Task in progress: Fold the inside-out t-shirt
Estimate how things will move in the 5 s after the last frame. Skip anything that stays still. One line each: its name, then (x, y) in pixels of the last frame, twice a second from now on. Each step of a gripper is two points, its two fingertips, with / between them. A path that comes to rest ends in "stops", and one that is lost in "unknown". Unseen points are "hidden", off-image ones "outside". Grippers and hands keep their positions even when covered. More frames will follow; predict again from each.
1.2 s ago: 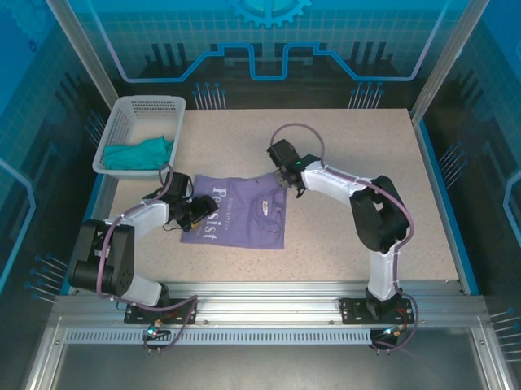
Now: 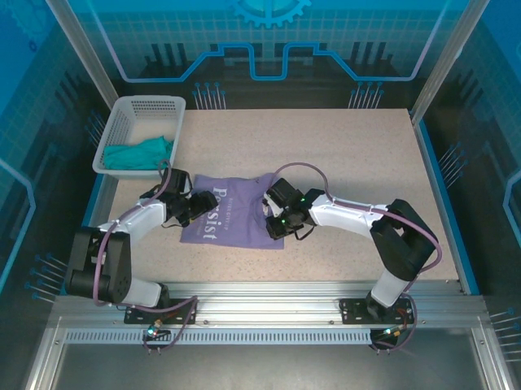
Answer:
purple t-shirt: (236, 211) (236, 211) (236, 211) (237, 212) (241, 215) (242, 215) (245, 214) (249, 213) (251, 212) (251, 212) (250, 203)
robot's left gripper: (197, 216)/(214, 205) (196, 215)/(213, 204) (196, 215)/(213, 204) (196, 215)/(213, 204) (196, 209)/(214, 199) (207, 185)/(224, 176) (207, 222)/(224, 213) (215, 185)/(232, 175) (218, 180)/(235, 172) (227, 182)/(235, 178) (232, 178)/(232, 178)
robot's right gripper: (272, 233)/(274, 232) (272, 236)/(279, 233) (271, 239)/(281, 235) (275, 240)/(275, 240) (282, 249)/(287, 247) (273, 249)/(281, 247) (282, 200)/(289, 201) (281, 170)/(300, 169) (274, 175)/(291, 176) (271, 176)/(281, 177) (273, 175)/(274, 175)

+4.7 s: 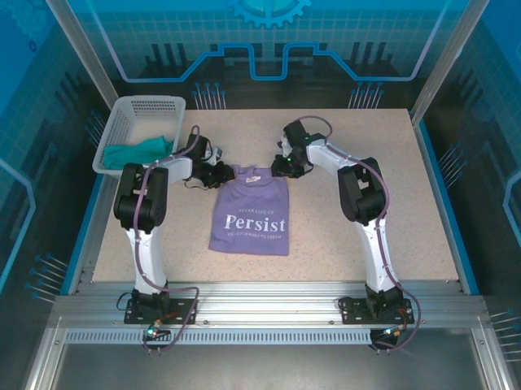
purple t-shirt: (251, 211) (250, 198) (260, 151) (262, 183) (260, 199) (259, 195) (259, 195) (264, 190) (309, 169) (375, 152) (375, 153)
robot's left gripper: (230, 182)/(234, 180) (231, 165)/(232, 164) (232, 108)/(232, 108) (243, 201)/(244, 200) (231, 191)/(232, 191) (211, 188)/(228, 181) (222, 204)/(228, 202) (226, 202)/(229, 201) (206, 196)/(225, 188) (199, 198)/(220, 190) (170, 181)/(198, 173)
robot's right gripper: (273, 176)/(279, 176) (275, 157)/(276, 158) (285, 104)/(286, 104) (291, 198)/(292, 198) (280, 176)/(281, 176) (287, 183)/(305, 182) (279, 195)/(296, 197) (277, 197)/(281, 198) (344, 157)/(345, 156) (382, 152)/(407, 144) (348, 175)/(380, 171)

